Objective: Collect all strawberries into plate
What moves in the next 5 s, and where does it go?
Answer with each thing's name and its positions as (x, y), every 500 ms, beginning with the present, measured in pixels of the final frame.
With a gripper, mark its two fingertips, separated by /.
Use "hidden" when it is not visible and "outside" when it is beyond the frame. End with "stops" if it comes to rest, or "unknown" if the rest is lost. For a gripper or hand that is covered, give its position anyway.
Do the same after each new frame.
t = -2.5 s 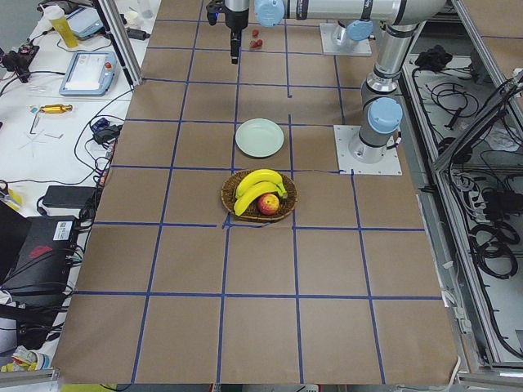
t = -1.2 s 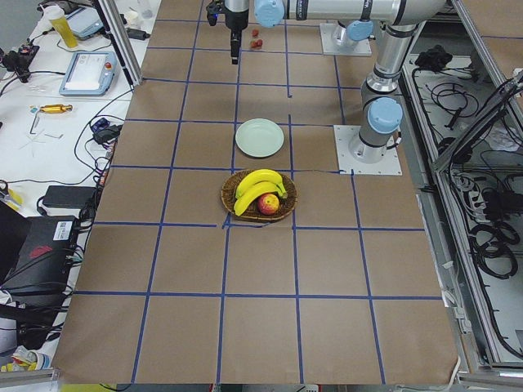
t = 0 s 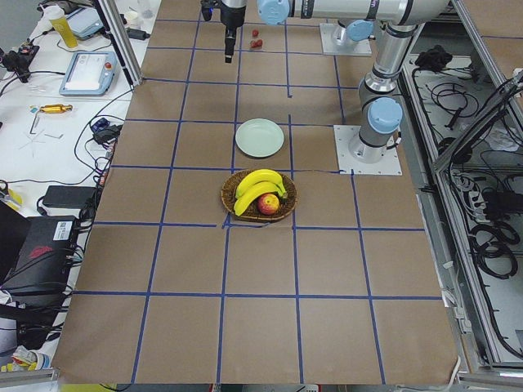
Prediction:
robot's left gripper: (228, 64)/(229, 48) (228, 68)/(228, 53) (229, 67)/(227, 50) (237, 66)/(239, 50) (241, 68)/(245, 52) (243, 70)/(246, 54) stops
robot's right gripper: outside outside outside outside outside (242, 20)/(242, 9) (255, 29)/(253, 19) (257, 33)/(256, 24) (257, 38)/(256, 28) (255, 35)/(254, 31) (244, 34)/(244, 30)

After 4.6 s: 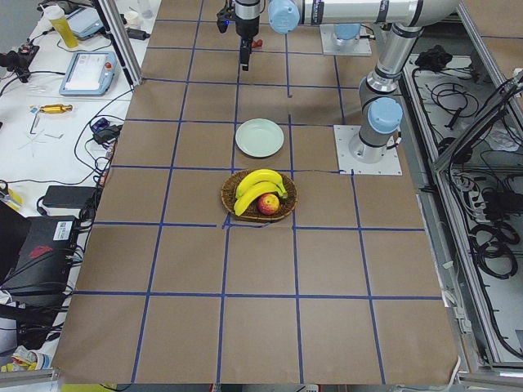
robot's right gripper: (254, 34)/(254, 31) (243, 36)/(243, 32) (247, 59)/(248, 55) (251, 82)/(253, 78) (252, 86)/(253, 81) (250, 84)/(253, 75) (238, 64)/(243, 54) (244, 45)/(246, 35) (253, 49)/(253, 39) (254, 50)/(253, 40) (251, 47)/(252, 43)

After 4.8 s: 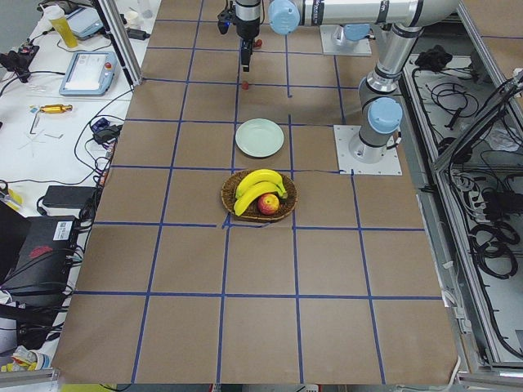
red strawberry: (253, 44) hidden hidden hidden (252, 95) stops
robot's right gripper: (253, 47)/(253, 43) (243, 47)/(244, 43) (247, 68)/(249, 64) (250, 90)/(252, 86) (251, 98)/(252, 94) (248, 96)/(252, 86) (249, 64)/(253, 54) (258, 49)/(258, 39) (260, 46)/(259, 37) (258, 49)/(258, 41) (254, 49)/(254, 45)

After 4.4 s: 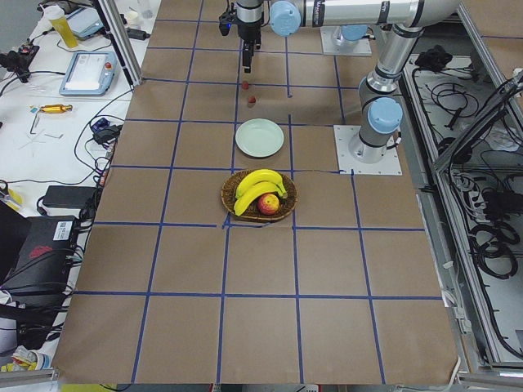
red strawberry: (258, 44) hidden hidden hidden (249, 98) (253, 106) (258, 113) (261, 118) stops
robot's right gripper: (259, 49)/(258, 40) (255, 48)/(255, 44) (249, 58)/(250, 54) (243, 78)/(245, 74) (249, 101)/(251, 98) (256, 111)/(258, 108) (256, 105)/(261, 96) (254, 72)/(258, 63) (248, 33)/(249, 22) (254, 1)/outside outside

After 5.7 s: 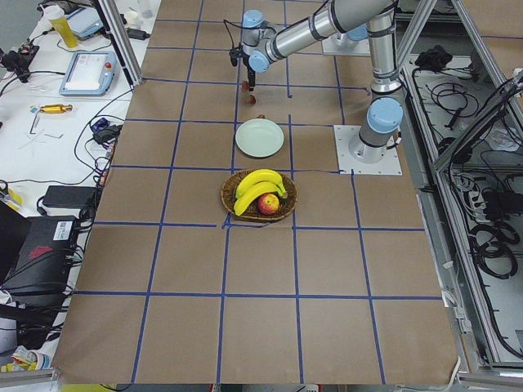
red strawberry: (244, 85) (244, 85) (244, 90) (243, 99) (244, 108) (251, 122) (259, 136) (261, 141) stops
red strawberry: (251, 99) (251, 99) (251, 99) (251, 99) (251, 99) hidden hidden hidden hidden (251, 101) (254, 113)
robot's left gripper: (251, 92)/(250, 79) (246, 91)/(245, 80) (245, 89)/(245, 85) (241, 87)/(241, 83) (245, 118)/(246, 114) (257, 140)/(258, 135) (253, 129)/(256, 116) (253, 106)/(254, 92) (252, 105)/(253, 93) (248, 102)/(248, 97) (246, 111)/(247, 106)

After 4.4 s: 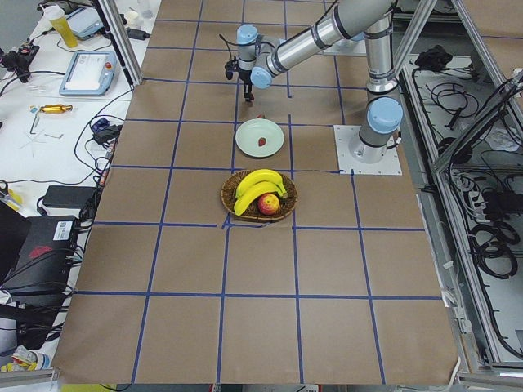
red strawberry: (251, 99) (253, 111) (256, 124) (256, 133) (249, 131) stops
robot's left gripper: (248, 102)/(249, 97) (246, 108)/(247, 104) (256, 132)/(258, 127) (253, 136)/(257, 123) (257, 120)/(253, 106) (265, 116)/(252, 107) (266, 118)/(249, 111) (268, 119)/(251, 113) (265, 121)/(259, 119) (258, 115)/(252, 113) (262, 124)/(256, 122)

